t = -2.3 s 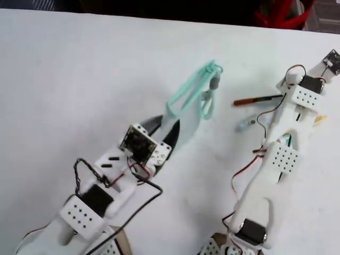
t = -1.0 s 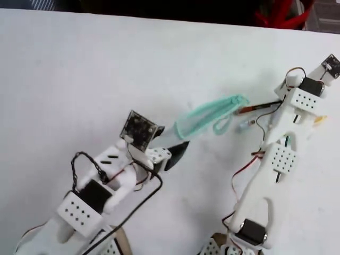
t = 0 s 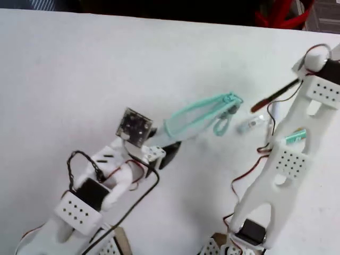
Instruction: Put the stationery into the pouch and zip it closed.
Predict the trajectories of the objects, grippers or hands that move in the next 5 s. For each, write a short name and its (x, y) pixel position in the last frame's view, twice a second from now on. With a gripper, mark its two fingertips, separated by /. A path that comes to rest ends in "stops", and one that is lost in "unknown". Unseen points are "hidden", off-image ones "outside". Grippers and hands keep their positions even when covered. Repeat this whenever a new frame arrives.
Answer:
mint green mesh zipper pouch: (194, 119) (189, 115) (188, 112) (188, 112) (188, 112) (188, 112) (188, 112) (188, 111) (187, 111) (186, 110) (180, 108)
red and black pen: (280, 91) (271, 48) (220, 66) (200, 74) (189, 77) (179, 79) (178, 91) (179, 101) hidden hidden hidden
left gripper: (158, 127)/(182, 141) (149, 123)/(174, 135) (150, 118)/(176, 128) (151, 116)/(176, 127) (151, 116)/(176, 127) stops
right gripper: (298, 78)/(303, 83) (286, 30)/(297, 32) (227, 35)/(240, 32) (203, 42)/(216, 38) (190, 46)/(203, 42) (176, 50)/(190, 47) (176, 69)/(189, 65) (177, 88)/(189, 84) (174, 94)/(186, 91) (171, 101)/(182, 97) (165, 104)/(175, 100)

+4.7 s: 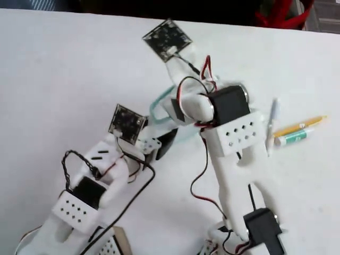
mint green mesh zipper pouch: (186, 110) (175, 107) (175, 109) (177, 109) stops
left gripper: (151, 116)/(178, 127) (148, 118)/(176, 131) (146, 118)/(168, 126) (149, 120)/(170, 127) stops
right gripper: (169, 103)/(180, 100) (162, 104)/(172, 100) (160, 103)/(177, 95) (162, 98)/(184, 88) (164, 92)/(190, 82) (175, 91)/(204, 82) (221, 106)/(245, 105) (268, 120)/(286, 129) (297, 129)/(311, 143) (300, 128)/(313, 143) (302, 126)/(314, 142)

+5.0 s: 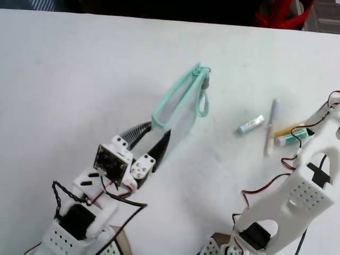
green and white glue stick: (295, 137) (295, 138) (294, 139) (292, 141) (288, 145) (288, 145) (288, 146) (288, 130) (284, 122) (277, 117) (270, 111)
right gripper: (302, 126)/(314, 142) (302, 128)/(313, 143) (302, 129)/(312, 145) (300, 130)/(309, 146) (294, 131)/(303, 148) (294, 132)/(302, 147) (293, 134)/(301, 146) (292, 118)/(301, 129) (288, 108)/(298, 117) (281, 102)/(292, 109) (272, 96)/(284, 101)

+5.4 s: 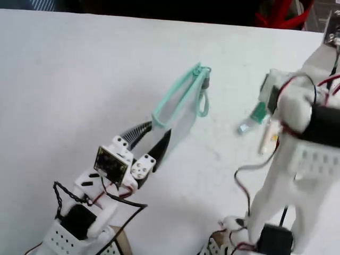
green and white glue stick: (263, 107) (218, 87) (182, 73) (182, 79) (182, 85) (182, 89) hidden hidden hidden hidden hidden
right gripper: (265, 91)/(277, 95) (216, 66)/(233, 66) (177, 48)/(197, 44) (176, 59)/(196, 55) (175, 70)/(195, 65) (175, 79)/(194, 73) (176, 80)/(197, 74) (178, 81)/(200, 75) (180, 82)/(203, 75) (180, 82)/(203, 75) (185, 80)/(209, 73)

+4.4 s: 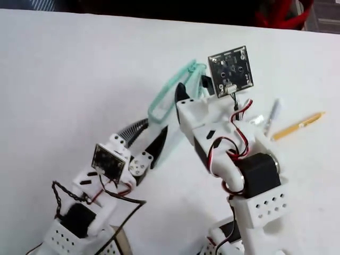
yellow pen: (298, 126) (298, 126) (298, 126) hidden hidden (298, 126) (298, 126) (299, 127) (298, 130) (296, 132) (299, 130)
right gripper: (180, 82)/(203, 75) (180, 82)/(203, 75) (206, 70)/(233, 63) (263, 67)/(290, 68) (280, 87)/(304, 93) (301, 106)/(319, 118) (306, 115)/(318, 130) (304, 118)/(314, 130) (307, 121)/(313, 129) (308, 119)/(313, 125) (312, 113)/(318, 119)

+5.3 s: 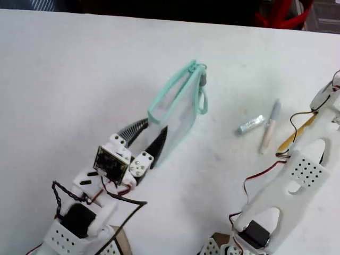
yellow pen: (301, 129) (267, 113) (233, 97) (200, 77) (169, 50) (172, 67) (176, 84) (176, 94) (175, 100) (168, 105) (169, 101)
right gripper: (315, 110)/(321, 115) (276, 89)/(286, 90) (238, 68)/(251, 65) (200, 46)/(215, 40) (165, 22)/(179, 15) (169, 44)/(182, 38) (173, 66)/(185, 61) (173, 80)/(185, 75) (171, 87)/(183, 82) (163, 93)/(174, 88) (165, 88)/(176, 83)

